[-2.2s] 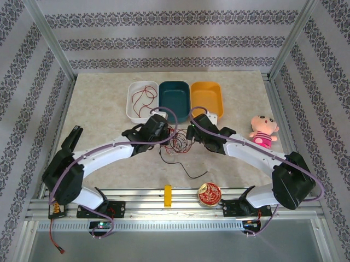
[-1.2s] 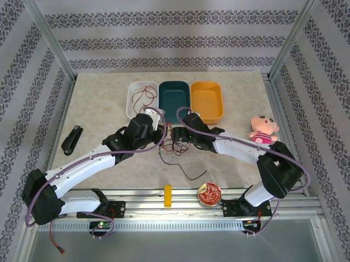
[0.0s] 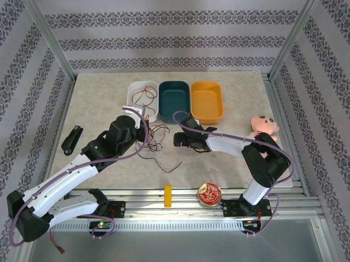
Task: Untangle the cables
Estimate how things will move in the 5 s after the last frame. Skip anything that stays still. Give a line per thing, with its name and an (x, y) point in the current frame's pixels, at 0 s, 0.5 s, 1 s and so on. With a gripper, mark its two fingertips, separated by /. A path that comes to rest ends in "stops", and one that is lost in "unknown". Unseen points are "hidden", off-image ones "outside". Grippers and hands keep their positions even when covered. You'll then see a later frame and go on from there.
red cable: (151, 134) (154, 130) (156, 127) (157, 125) (155, 121) stops
red cable: (155, 135) (157, 134) (159, 132) (160, 130) stops
black cable: (156, 151) (160, 152) (162, 153) (162, 153) (166, 152) (163, 152) (162, 153) stops
black cable: (156, 140) (158, 142) (160, 144) (161, 142) (166, 142) stops
white cable: (156, 145) (159, 146) (161, 148) (161, 146) (166, 147) (164, 148) stops
white cable: (157, 146) (161, 148) (164, 150) (164, 148) (168, 149) stops
robot's left gripper: (146, 120)/(146, 120) (150, 115)/(150, 115) (154, 117)/(154, 117) (154, 116)/(154, 116) (143, 108)/(143, 108) (135, 106)/(135, 106) (148, 110)/(148, 110) (150, 111)/(150, 111) (150, 111)/(150, 111) (148, 110)/(148, 110) (146, 110)/(146, 110)
robot's right gripper: (178, 140)/(194, 141) (157, 140)/(175, 134) (158, 141)/(176, 136) (167, 138)/(174, 136) (176, 144)/(180, 144) (186, 145)/(191, 145) (178, 137)/(188, 135) (168, 134)/(176, 130) (165, 136)/(171, 133) (168, 135)/(170, 134) (173, 136)/(176, 135)

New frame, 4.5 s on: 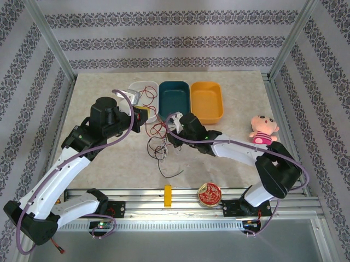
red cable: (154, 123) (153, 123) (153, 123) (154, 123) (150, 124) (144, 131) (128, 139) (130, 138) (131, 136) stops
red cable: (159, 130) (161, 129) (160, 130) (159, 130) (166, 129) (193, 127) (219, 123) (198, 109) (159, 92) (153, 96) (147, 99)
black cable: (162, 154) (161, 154) (159, 155) (159, 155) (162, 154) (163, 155) (151, 158) stops
black cable: (163, 145) (164, 145) (164, 145) (164, 145) (167, 145) (172, 146) (157, 148) stops
white cable: (164, 150) (164, 150) (164, 151) (164, 151) (167, 149) (174, 149) (159, 149) stops
white cable: (168, 150) (167, 149) (166, 149) (166, 150) (170, 148) (177, 148) (161, 150) stops
robot's left gripper: (148, 110)/(148, 110) (146, 110)/(146, 110) (146, 110)/(146, 110) (148, 111)/(148, 111) (135, 111)/(135, 111) (114, 124)/(114, 124) (108, 127)/(108, 127) (115, 125)/(115, 125) (122, 124)/(122, 124) stops
robot's right gripper: (168, 135)/(170, 134) (173, 136)/(176, 135) (170, 138)/(175, 136) (167, 135)/(170, 133) (178, 133)/(178, 133) (206, 134)/(206, 134) (230, 133)/(230, 133) (206, 112)/(206, 112) (165, 85)/(165, 85) (149, 93)/(149, 93) (149, 104)/(149, 104)

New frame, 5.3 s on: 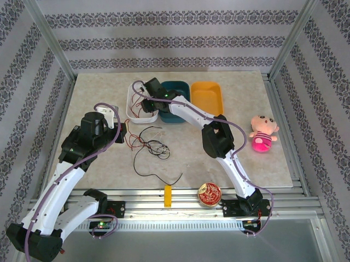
red cable: (133, 137) (133, 137) (134, 136) (135, 131) (136, 126) (135, 118) (129, 109) (129, 105) (135, 104) (142, 104) (140, 104)
black cable: (151, 157) (151, 157) (151, 157) (152, 157) (153, 156) (158, 156) (162, 151) (164, 147) stops
black cable: (156, 148) (156, 148) (156, 148) (156, 148) (157, 147) (166, 144) (177, 142) (181, 141) (183, 141) (181, 141) (180, 141)
white cable: (159, 150) (159, 150) (159, 150) (159, 150) (157, 147) (163, 141) (167, 136) (167, 133) (168, 129) stops
robot's left gripper: (125, 125)/(125, 125) (125, 125)/(125, 125) (126, 124)/(126, 124) (128, 116)/(128, 116) (128, 112)/(128, 112) (114, 102)/(114, 102) (97, 89)/(97, 89) (94, 83)/(94, 83) (115, 86)/(115, 86) (125, 86)/(125, 86) (123, 86)/(123, 86)
robot's right gripper: (146, 106)/(151, 104) (148, 102)/(156, 99) (156, 119)/(163, 115) (146, 144)/(156, 136) (152, 146)/(155, 144) (170, 145)/(172, 143) (179, 143)/(180, 143) (186, 142)/(187, 142) (183, 141)/(190, 139) (162, 134)/(173, 128) (156, 130)/(162, 127)

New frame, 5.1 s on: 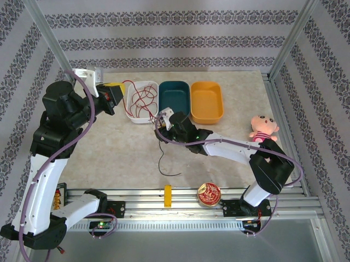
red cable: (140, 104) (135, 103) (130, 103) (122, 95) (133, 92) (141, 93) (142, 100) (142, 105) stops
black cable: (165, 147) (165, 149) (164, 151) (170, 147) stops
black cable: (179, 141) (181, 141) (182, 142) (189, 142) (192, 143) (194, 143) (194, 143) (194, 143) (194, 143) (194, 143) (197, 144)
white cable: (166, 130) (169, 133) (173, 135) (179, 135) (184, 137) (187, 138) stops
robot's left gripper: (123, 85)/(123, 85) (119, 84)/(119, 84) (101, 80)/(101, 80) (90, 74)/(90, 74) (115, 65)/(115, 65) (128, 64)/(128, 64) (133, 74)/(133, 74) (137, 93)/(137, 93) (135, 98)/(142, 99) (128, 93)/(142, 94) (125, 110)/(143, 111)
robot's right gripper: (157, 130)/(162, 127) (158, 130)/(162, 128) (175, 140)/(175, 140) (189, 140)/(189, 140) (190, 140)/(190, 140) (191, 140)/(191, 140) (191, 141)/(191, 141) (191, 142)/(191, 142) (191, 141)/(191, 141) (191, 142)/(191, 142) (192, 141)/(193, 141)

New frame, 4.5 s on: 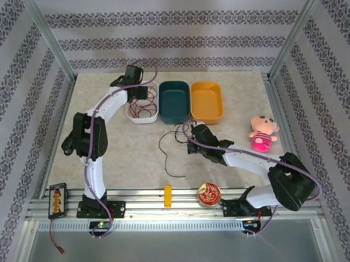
black cable: (194, 143) (197, 144) (201, 146) (204, 146) (206, 146) (207, 146) (207, 147) (204, 147) (203, 147) stops
white cable: (187, 138) (188, 138) (190, 139) (192, 140) (192, 140) (192, 140) (192, 141) (188, 140) (182, 126) (175, 110) (169, 91)
white cable: (195, 143) (197, 144) (199, 144) (201, 144) (202, 144) (202, 144) (202, 145) (200, 145) (199, 145) stops
robot's left gripper: (128, 93)/(142, 93) (125, 111)/(143, 111) (154, 135)/(168, 138) (175, 132)/(183, 135) (180, 133)/(186, 136) (180, 138)/(185, 141) (181, 140)/(181, 140) (180, 127)/(180, 127) (175, 114)/(175, 114) (172, 81)/(172, 81) (162, 48)/(162, 48)
robot's right gripper: (191, 142)/(191, 142) (192, 141)/(193, 141) (195, 138)/(200, 138) (205, 133)/(211, 135) (206, 135)/(214, 138) (204, 136)/(215, 141) (201, 137)/(217, 145) (197, 137)/(214, 143) (192, 137)/(209, 141) (191, 140)/(208, 144) (191, 139)/(208, 143)

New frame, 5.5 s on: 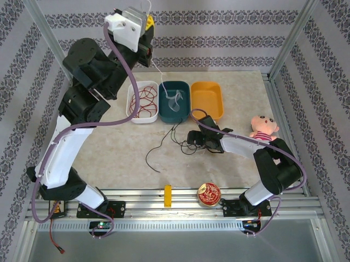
white cable: (165, 74) hidden (173, 76) (167, 77) (177, 92) (175, 96) (175, 99) (175, 103) stops
robot's left gripper: (149, 18)/(149, 18) (145, 8)/(145, 8) (167, 22)/(167, 22) (176, 34)/(176, 34) (180, 44)/(180, 44) (181, 65)/(181, 65) (181, 81)/(181, 81) (180, 88)/(185, 89) (169, 94)/(182, 96) (146, 111)/(165, 112) (139, 130)/(157, 130)
robot's right gripper: (192, 139)/(209, 142) (193, 141)/(211, 144) (196, 140)/(214, 143) (201, 139)/(219, 143) (204, 140)/(222, 145) (207, 139)/(225, 144) (207, 139)/(226, 144) (208, 140)/(227, 145) (208, 140)/(224, 145) (202, 135)/(209, 136) (196, 131)/(199, 132)

